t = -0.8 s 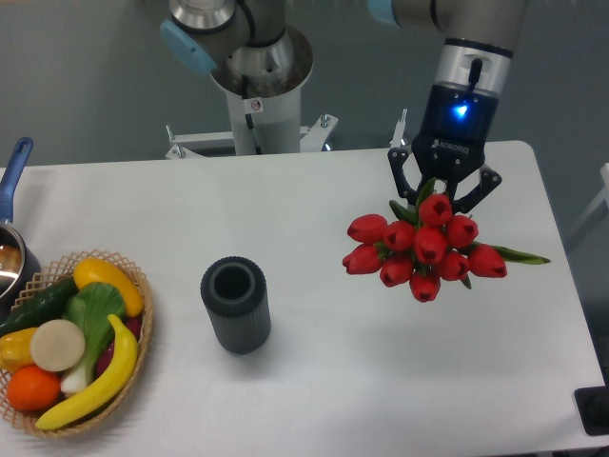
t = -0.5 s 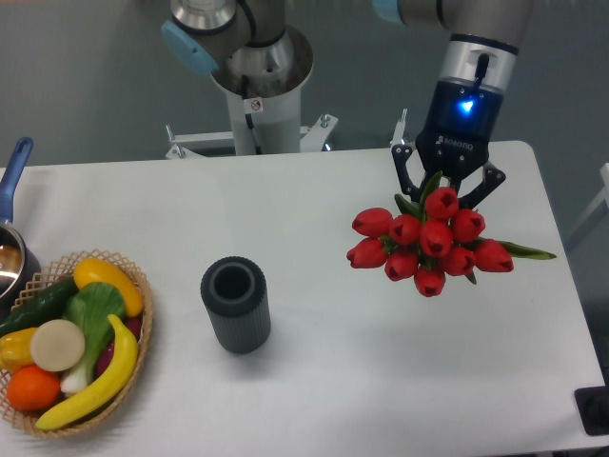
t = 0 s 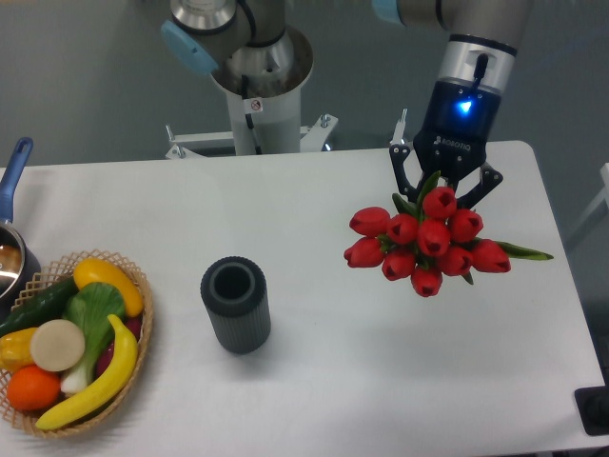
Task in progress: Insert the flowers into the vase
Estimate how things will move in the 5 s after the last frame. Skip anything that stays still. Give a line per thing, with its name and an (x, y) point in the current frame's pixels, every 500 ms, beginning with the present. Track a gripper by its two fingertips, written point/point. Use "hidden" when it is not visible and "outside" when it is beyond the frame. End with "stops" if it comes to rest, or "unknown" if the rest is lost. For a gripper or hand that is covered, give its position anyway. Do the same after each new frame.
red tulip bouquet: (431, 243) (422, 252) (359, 260) (297, 243) (242, 223) (205, 209) (193, 215) (200, 227) (205, 244) (205, 253) (205, 254)
gripper: (433, 237)/(411, 231) (428, 244)/(407, 237) (381, 266)/(360, 257) (317, 271)/(296, 258) (263, 262)/(245, 244) (223, 250)/(207, 231) (212, 264)/(197, 245) (211, 267)/(197, 248) (212, 274)/(198, 255) (212, 285)/(200, 266) (212, 280)/(200, 262)

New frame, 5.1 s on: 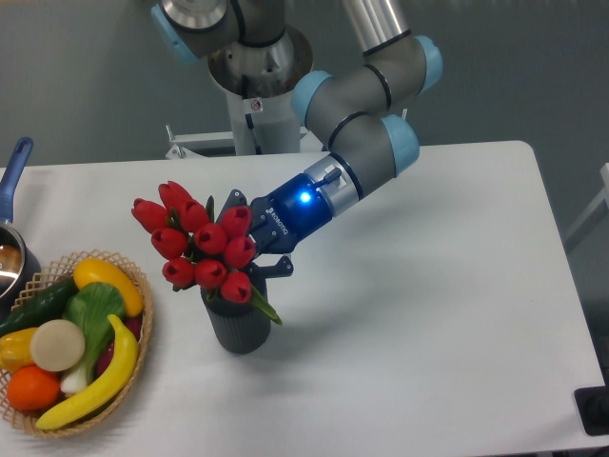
red tulip bouquet: (206, 253) (226, 255) (229, 259) (232, 259) (235, 259) (241, 260) (245, 267) (240, 264) (232, 264) (226, 264) (226, 263)
dark gray ribbed vase: (236, 305) (236, 305) (236, 305) (236, 305) (236, 305) (236, 305) (237, 306) (245, 306) stops
gripper: (212, 279)/(200, 262) (229, 282)/(216, 264) (232, 284)/(218, 266) (229, 287)/(216, 269) (232, 293)/(218, 274) (237, 297)/(218, 271) (246, 302)/(219, 267) (257, 291)/(218, 243) (288, 280)/(245, 239) (299, 277)/(255, 239) (380, 251)/(327, 225)

